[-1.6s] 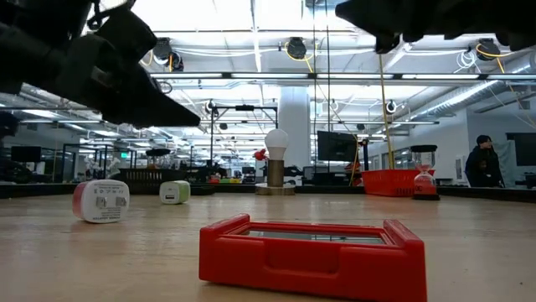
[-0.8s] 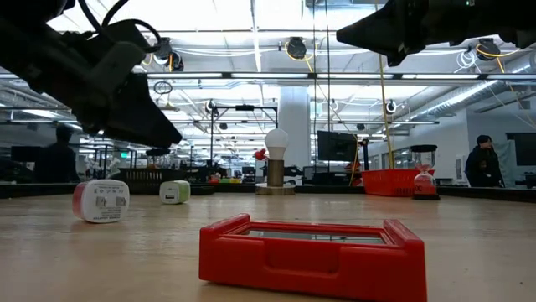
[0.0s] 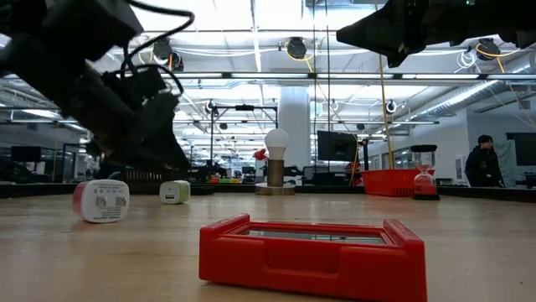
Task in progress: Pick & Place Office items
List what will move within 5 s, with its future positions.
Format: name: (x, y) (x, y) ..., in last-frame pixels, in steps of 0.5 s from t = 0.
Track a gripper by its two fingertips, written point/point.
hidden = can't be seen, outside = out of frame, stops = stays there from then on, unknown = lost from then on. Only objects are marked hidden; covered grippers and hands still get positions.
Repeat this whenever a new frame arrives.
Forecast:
green and white USB charger: (175, 192) (205, 177) (235, 161) (265, 146) (303, 178) (326, 197) (326, 197) (326, 197) (326, 197) (365, 177) (432, 144)
robot's left gripper: (170, 173)/(190, 170) (176, 200)/(193, 201) (188, 190)/(198, 190) (273, 156)/(281, 152) (327, 197)/(336, 201) (288, 161)/(291, 167) (237, 130)/(237, 129) (183, 139)/(183, 139) (180, 143)/(180, 143) stops
robot's right gripper: (337, 36)/(337, 37) (337, 37)/(337, 37) (338, 38)/(338, 38) (337, 38)/(337, 38) (338, 42)/(338, 42) (338, 54)/(338, 54) (345, 69)/(345, 69) (337, 76)/(338, 77) (327, 158)/(319, 156) (325, 188)/(311, 184) (336, 207)/(328, 204)

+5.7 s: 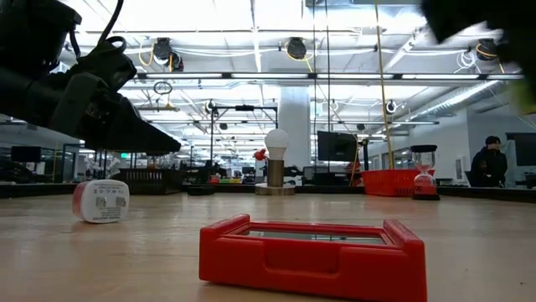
robot's left gripper: (180, 145)/(179, 145) (180, 145)/(180, 145) (180, 145)/(180, 145) (180, 145)/(180, 145) (180, 146)/(179, 145) (180, 146)/(179, 146) (180, 146)/(179, 146) (180, 146)/(179, 146) (176, 158)/(175, 157) (187, 136)/(186, 136) (146, 55)/(142, 51)
robot's right gripper: outside outside outside outside outside outside outside outside (467, 50)/(467, 50) (347, 49)/(347, 49) (331, 21)/(331, 21)

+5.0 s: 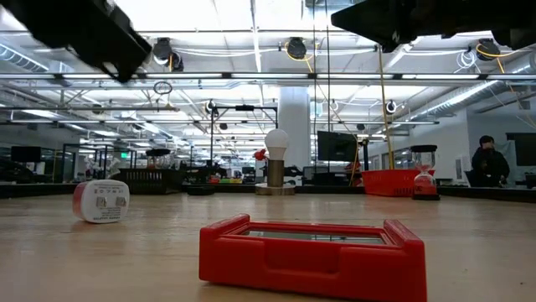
black-capped hourglass: hidden hidden hidden hidden hidden hidden hidden hidden (113, 146) (113, 155) (113, 164)
robot's left gripper: (146, 55)/(142, 51) outside outside outside outside outside outside (36, 98)/(18, 98) (110, 144)/(112, 147) (111, 154)/(117, 155) (108, 158)/(118, 160)

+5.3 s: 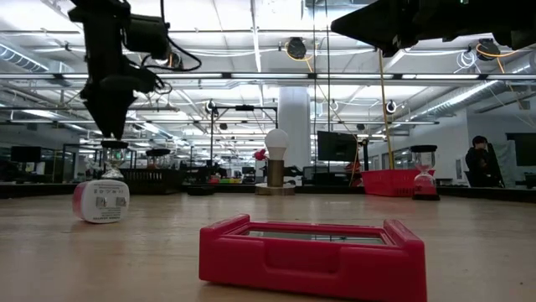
black-capped hourglass: (113, 169) (113, 169) (113, 169) (113, 169) (120, 152) (130, 141) (138, 149) (141, 161) stops
robot's left gripper: (107, 138)/(116, 139) (105, 138)/(114, 139) (113, 142)/(124, 144) (110, 154)/(118, 156) (118, 150)/(123, 152) (129, 120)/(138, 121) (136, 139)/(146, 140) (137, 154)/(147, 156) stops

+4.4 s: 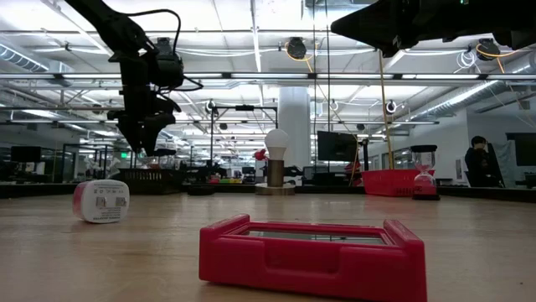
robot's left gripper: (140, 153)/(150, 156) (139, 153)/(150, 156) (139, 153)/(150, 156) (135, 152)/(147, 156) (137, 135)/(151, 140) (164, 97)/(167, 96) (180, 123)/(180, 123) (193, 136)/(194, 136) (212, 156)/(218, 156) (195, 180)/(215, 186) (196, 182)/(215, 186)

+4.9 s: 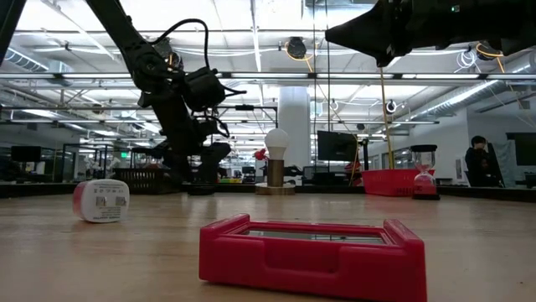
black tape roll: (201, 190) (201, 190) (202, 190) (212, 191) (220, 191) stops
robot's left gripper: (195, 182)/(216, 186) (195, 182)/(217, 185) (196, 190)/(217, 195) (208, 192)/(221, 197) (213, 196)/(220, 201) (204, 187)/(214, 196) (176, 129)/(183, 132) (174, 131)/(183, 132) (183, 142)/(194, 145) (178, 152)/(186, 162) (177, 157)/(183, 165)

